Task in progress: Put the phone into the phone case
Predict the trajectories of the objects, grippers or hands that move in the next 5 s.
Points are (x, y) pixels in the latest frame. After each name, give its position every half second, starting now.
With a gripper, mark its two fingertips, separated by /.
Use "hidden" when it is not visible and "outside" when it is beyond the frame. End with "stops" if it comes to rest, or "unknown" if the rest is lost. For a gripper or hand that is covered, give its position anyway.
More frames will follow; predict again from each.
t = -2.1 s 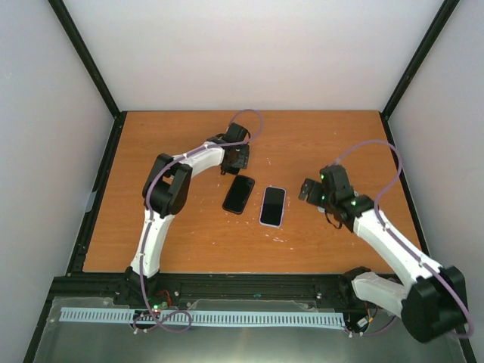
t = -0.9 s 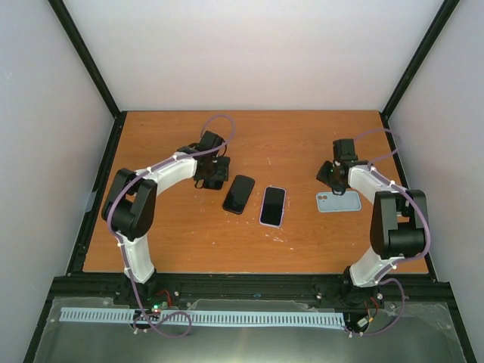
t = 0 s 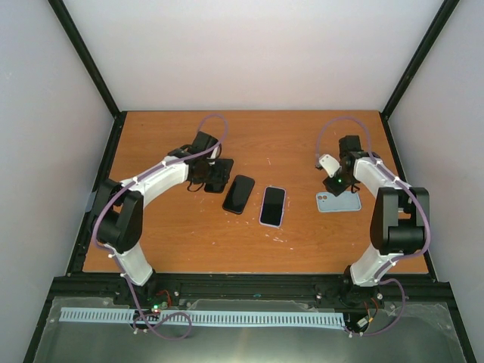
black phone: (219, 176) (219, 177) (218, 178) (218, 179) (218, 180) (217, 181) (216, 182) (217, 189) (218, 195) (227, 206) (236, 218)
light blue phone case: (338, 201) (338, 200) (338, 200) (338, 200) (338, 200) (322, 184) (292, 160) (268, 191) (243, 221) (241, 228) (242, 231)
robot's left gripper: (209, 177)/(228, 177) (209, 178)/(228, 178) (208, 179)/(228, 179) (208, 180)/(227, 180) (207, 182)/(227, 182) (207, 182)/(226, 182) (205, 182)/(225, 182) (203, 186)/(222, 186) (207, 196)/(226, 195) (215, 211)/(233, 211) (226, 221)/(244, 220)
robot's right gripper: (328, 191)/(336, 184) (327, 195)/(333, 190) (326, 186)/(326, 186) (329, 180)/(335, 175) (334, 194)/(340, 189) (334, 186)/(334, 186) (300, 151)/(301, 151) (265, 195)/(265, 195) (252, 225)/(252, 225) (246, 228)/(259, 233) (257, 211)/(271, 218)

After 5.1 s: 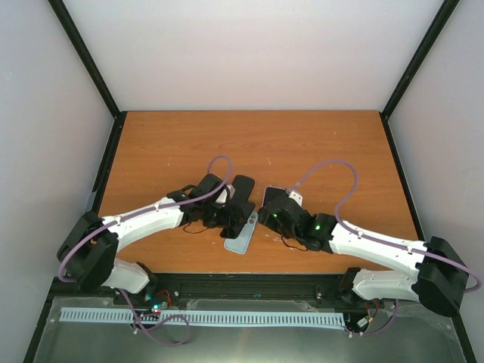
black phone: (237, 220) (243, 224) (242, 224) (241, 226) (241, 230) (242, 231) (243, 231) (242, 231) (242, 231) (242, 231) (247, 232)
robot's left gripper: (228, 222)/(246, 221) (234, 226)/(252, 225) (232, 226)/(250, 225) (231, 230)/(250, 229) (231, 232)/(249, 231) (229, 230)/(251, 229) (226, 223)/(243, 220) (222, 228)/(235, 225) (230, 231)/(240, 229) (231, 232)/(238, 230) (236, 233)/(242, 231)
robot's right gripper: (260, 210)/(273, 218) (268, 209)/(281, 216) (266, 211)/(279, 218) (265, 214)/(278, 221) (263, 217)/(275, 223) (261, 217)/(272, 222) (260, 220)/(266, 223) (251, 231)/(255, 232) (251, 230)/(252, 230) (252, 224)/(254, 224) (253, 224)/(262, 225)

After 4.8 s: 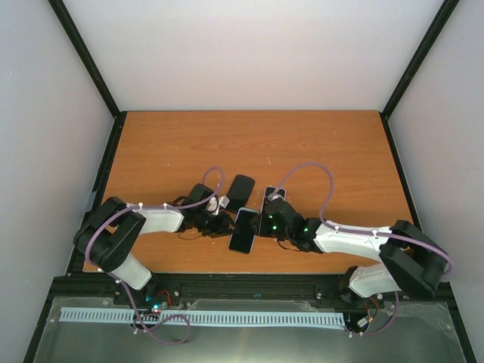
black phone: (244, 231) (255, 234) stops
light blue phone case: (244, 231) (255, 234) stops
robot's left gripper: (233, 232)/(239, 231) (244, 236)/(253, 233) (240, 201)/(253, 197) (248, 200)/(258, 198) (250, 206)/(258, 204) (250, 211)/(258, 210) (250, 212)/(258, 210) (245, 204)/(256, 202) (230, 225)/(241, 222) (237, 229)/(245, 226) (240, 231)/(246, 229)
robot's right gripper: (250, 222)/(259, 223) (266, 227)/(277, 228) (262, 255)/(278, 252) (258, 259)/(271, 253) (261, 255)/(269, 251) (261, 253)/(268, 250) (262, 253)/(269, 250) (259, 244)/(272, 241) (266, 238)/(270, 238) (264, 235)/(265, 235) (259, 232)/(271, 232)

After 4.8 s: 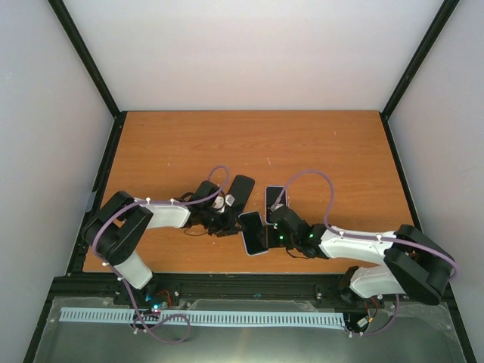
black phone: (253, 234) (253, 234) (247, 232) (243, 234) (240, 233) (239, 231) (239, 231) (242, 226) (245, 211) (248, 201) (247, 200)
light blue phone case: (253, 234) (253, 234) (247, 232) (243, 234) (240, 233) (239, 231) (239, 231) (242, 226) (245, 211) (248, 202) (247, 201)
robot's left gripper: (239, 232)/(246, 229) (240, 231)/(246, 228) (237, 236)/(242, 234) (233, 236)/(238, 234) (230, 235)/(238, 232) (230, 237)/(237, 234) (229, 236)/(237, 234) (225, 234)/(235, 229) (226, 218)/(234, 213) (231, 224)/(232, 221) (233, 219)/(233, 219)
robot's right gripper: (258, 234)/(266, 234) (253, 235)/(265, 236) (247, 230)/(258, 234) (244, 231)/(253, 236) (241, 229)/(248, 235) (239, 232)/(243, 235) (240, 234)/(242, 235) (241, 233)/(243, 233) (246, 211)/(246, 212) (249, 203)/(250, 204) (246, 203)/(247, 205)

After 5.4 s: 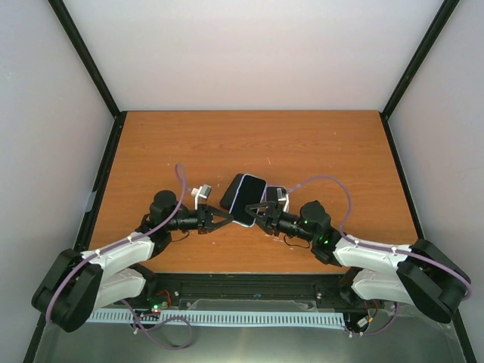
black phone: (247, 200) (246, 199) (244, 204) (243, 201) (241, 199) (238, 194) (238, 195) (234, 195) (215, 197) (200, 199) (199, 200)
light blue phone case: (247, 200) (246, 200) (244, 205) (243, 202) (241, 200) (238, 195) (238, 196) (234, 195) (215, 197) (200, 199) (199, 200)
robot's left gripper: (232, 218)/(233, 217) (231, 217)/(231, 216) (232, 217)/(233, 215) (233, 217)/(234, 216) (230, 211)/(231, 211) (228, 207)/(228, 207) (227, 206)/(227, 205) (226, 207)/(226, 206) (205, 203)/(206, 201) (186, 208)/(193, 199) (183, 183)/(189, 177)
robot's right gripper: (246, 208)/(248, 214) (245, 217)/(245, 217) (243, 222)/(244, 223) (240, 223)/(245, 226) (237, 225)/(238, 227) (235, 221)/(236, 221) (237, 226)/(239, 222) (243, 231)/(253, 217) (254, 215)/(272, 208) (263, 213)/(283, 208) (265, 214)/(286, 210)

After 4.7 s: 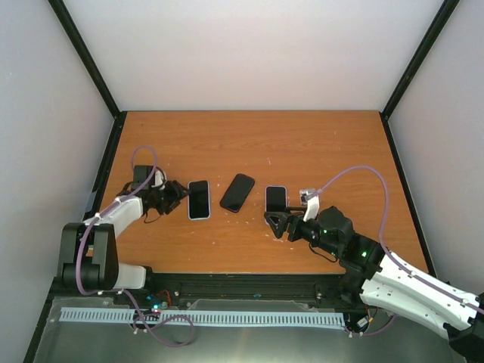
black phone: (199, 200) (199, 200) (199, 200) (199, 200) (199, 200) (199, 200) (199, 200) (204, 199) (213, 199) (222, 199) (225, 198)
light blue phone case: (199, 200) (199, 200) (199, 200) (199, 200) (199, 200) (199, 200) (199, 200) (204, 199) (213, 199) (222, 199) (225, 199)
robot's left gripper: (179, 201)/(188, 192) (191, 185)/(196, 180) (188, 187)/(197, 178) (184, 194)/(193, 186) (188, 197)/(195, 190) (190, 196)/(194, 192) (190, 196)/(196, 190) (195, 198)/(198, 195) (202, 190)/(203, 189) (218, 190)/(219, 190) (220, 188)/(220, 188)
robot's right gripper: (266, 213)/(286, 209) (263, 215)/(285, 211) (250, 211)/(271, 209) (212, 189)/(224, 189) (202, 188)/(214, 188) (197, 185)/(208, 186) (196, 182)/(204, 186) (202, 189)/(209, 193) (219, 185)/(225, 188) (228, 184)/(233, 185) (235, 186)/(236, 187)

